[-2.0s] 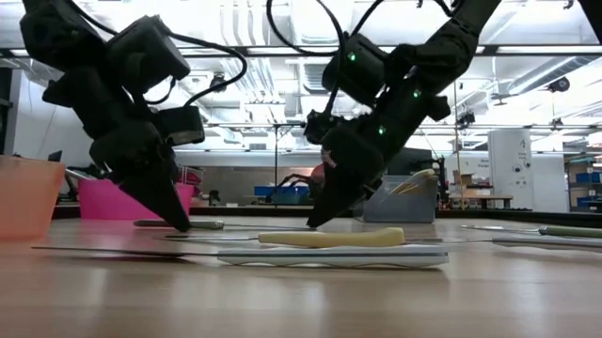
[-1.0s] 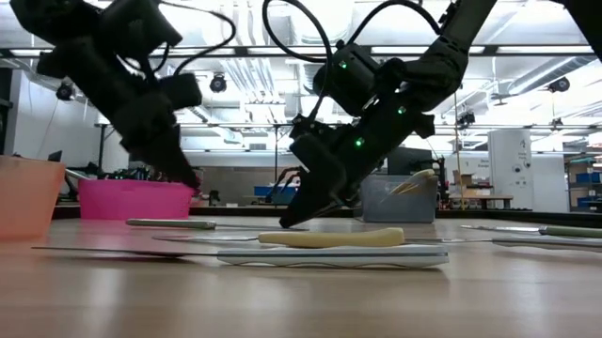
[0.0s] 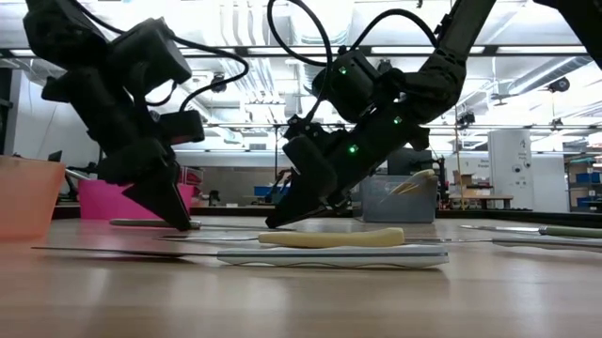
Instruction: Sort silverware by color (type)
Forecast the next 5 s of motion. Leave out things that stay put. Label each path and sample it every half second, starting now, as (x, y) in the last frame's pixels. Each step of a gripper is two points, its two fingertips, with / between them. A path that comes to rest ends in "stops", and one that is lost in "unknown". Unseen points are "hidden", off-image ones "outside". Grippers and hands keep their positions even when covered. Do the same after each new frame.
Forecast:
green-handled knife: (196, 225) (196, 225) (198, 226) (199, 226) (201, 226) (203, 226) (206, 226) (209, 227) (212, 227) (232, 228) (232, 228)
robot's left gripper: (181, 235)/(179, 240) (193, 227)/(193, 227) (198, 221)/(198, 221) (197, 226)/(197, 226) (198, 226)/(198, 226) (202, 224)/(202, 224) (202, 224)/(202, 224) (206, 221)/(206, 221) (211, 217)/(211, 217) (217, 238)/(217, 238) (221, 232)/(221, 232)
robot's right gripper: (291, 283)/(291, 282) (282, 193)/(282, 193) (323, 171)/(323, 171) (292, 220)/(292, 220) (261, 209)/(262, 209) (276, 227)/(279, 221) (264, 230)/(268, 223) (254, 222)/(258, 216) (246, 208)/(250, 204) (255, 204)/(256, 206) (264, 228)/(269, 225)

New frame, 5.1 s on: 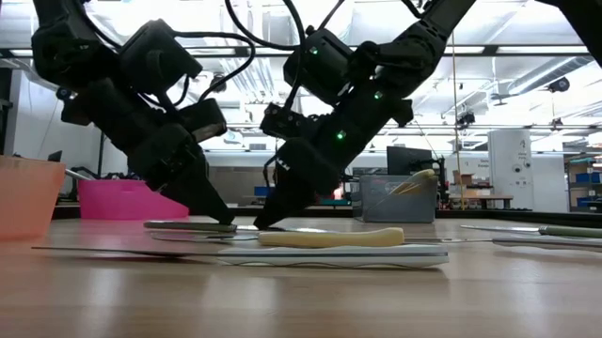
green-handled knife: (232, 228) (232, 228) (233, 227) (226, 227) (259, 226) (266, 226) (267, 226) (275, 227) (290, 227) (305, 228) (306, 228)
robot's left gripper: (222, 232)/(222, 232) (225, 229)/(225, 229) (243, 202)/(243, 202) (240, 126)/(240, 126) (220, 161)/(220, 161) (220, 217)/(220, 217) (216, 237)/(216, 237) (220, 238)/(220, 238) (266, 190)/(266, 190) (230, 151)/(230, 151) (240, 222)/(240, 222)
robot's right gripper: (266, 237)/(269, 233) (268, 261)/(272, 257) (279, 301)/(279, 300) (255, 246)/(256, 245) (309, 191)/(309, 191) (397, 233)/(397, 234) (351, 240)/(352, 240) (342, 224)/(342, 224) (293, 162)/(293, 162) (355, 149)/(355, 149) (350, 228)/(350, 228)

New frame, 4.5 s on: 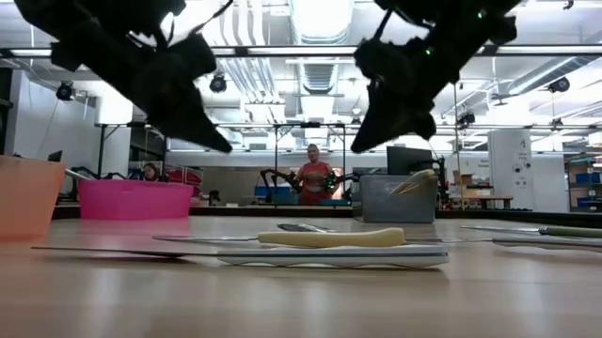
green-handled knife: (305, 228) (306, 228) (308, 228) (310, 228) (302, 226) (297, 226) (296, 226) (296, 226) (296, 226) (292, 226) (287, 226)
robot's left gripper: (230, 151)/(230, 151) (240, 222)/(240, 222) (276, 235)/(276, 235) (292, 242)/(292, 242) (298, 210)/(298, 210) (292, 185)/(292, 185) (262, 203)/(262, 203) (258, 211)/(258, 211) (260, 208)/(260, 208) (257, 110)/(257, 110) (238, 80)/(238, 80)
robot's right gripper: (355, 149)/(355, 149) (350, 228)/(350, 228) (315, 237)/(315, 237) (300, 245)/(301, 245) (289, 208)/(290, 209) (295, 192)/(296, 192) (316, 203)/(317, 204) (322, 217)/(325, 214) (336, 264)/(337, 262) (324, 244)/(325, 244) (319, 237)/(319, 237)

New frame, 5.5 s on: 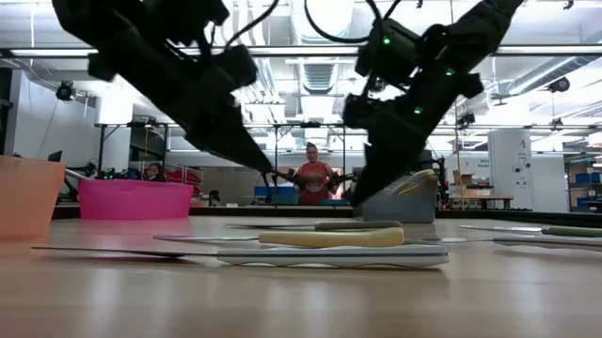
robot's left gripper: (269, 166)/(269, 166) (321, 199)/(321, 199) (299, 207)/(299, 207) (305, 221)/(305, 221) (305, 228)/(305, 228) (310, 232)/(310, 232) (313, 226)/(313, 226) (315, 222)/(315, 222) (322, 212)/(322, 212) (320, 214)/(320, 214) (318, 216)/(318, 216)
robot's right gripper: (353, 204)/(353, 204) (374, 232)/(374, 232) (336, 211)/(336, 211) (337, 217)/(337, 218) (331, 215)/(331, 215) (328, 234)/(328, 234) (326, 233)/(326, 233) stops

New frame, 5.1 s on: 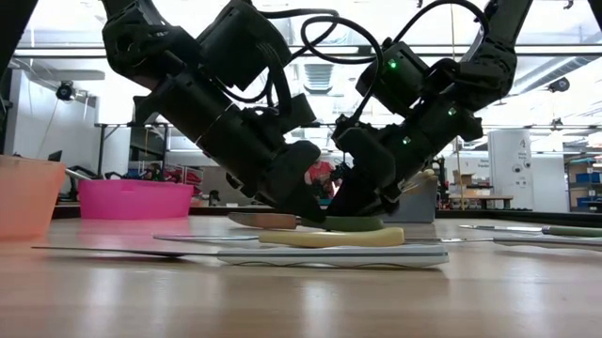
green-handled knife: (309, 223) (308, 223) (316, 227) (318, 227) (315, 225) (307, 227) (302, 228) (299, 229) (298, 229) (290, 229) (279, 229)
robot's left gripper: (318, 216)/(318, 216) (316, 218)/(316, 218) (310, 222)/(310, 222) (310, 220)/(310, 220) (326, 203)/(326, 203) (321, 190)/(321, 190) (286, 169)/(286, 169) (279, 217)/(279, 217) (273, 223)/(273, 223) (272, 223)/(272, 223) (273, 169)/(273, 169)
robot's right gripper: (324, 230)/(327, 232) (323, 228)/(328, 232) (322, 227)/(328, 232) (322, 224)/(329, 231) (328, 230)/(333, 234) (334, 235)/(335, 235) (334, 230)/(335, 230) (336, 201)/(338, 207) (321, 210)/(325, 213) (296, 249)/(305, 245) (301, 275)/(303, 273)

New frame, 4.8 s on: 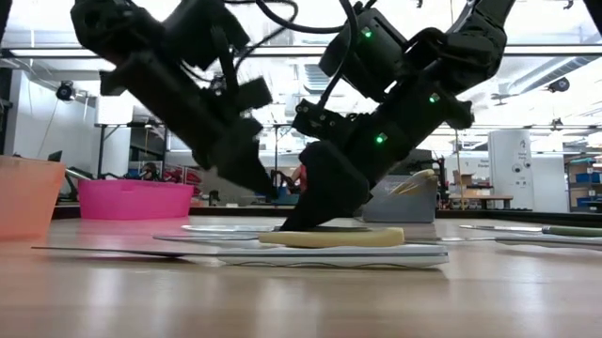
green-handled knife: (280, 229) (277, 229) (272, 229) (272, 229) (272, 229) (269, 228) (252, 229) (246, 228) (247, 228) (269, 228) (273, 228)
robot's left gripper: (275, 193)/(275, 193) (252, 125)/(252, 125) (226, 108)/(226, 108) (248, 170)/(248, 170) (242, 216)/(242, 216) (228, 244)/(228, 244) (229, 251)/(229, 251) (218, 212)/(218, 212) (196, 229)/(196, 229) (205, 251)/(205, 251) (208, 248)/(208, 248)
robot's right gripper: (304, 278)/(306, 276) (288, 234)/(290, 233) (285, 208)/(285, 208) (334, 199)/(334, 199) (357, 198)/(363, 207) (336, 203)/(356, 223) (318, 214)/(338, 237) (316, 214)/(337, 238) (315, 214)/(336, 238) (322, 213)/(345, 240) (338, 228)/(361, 260)

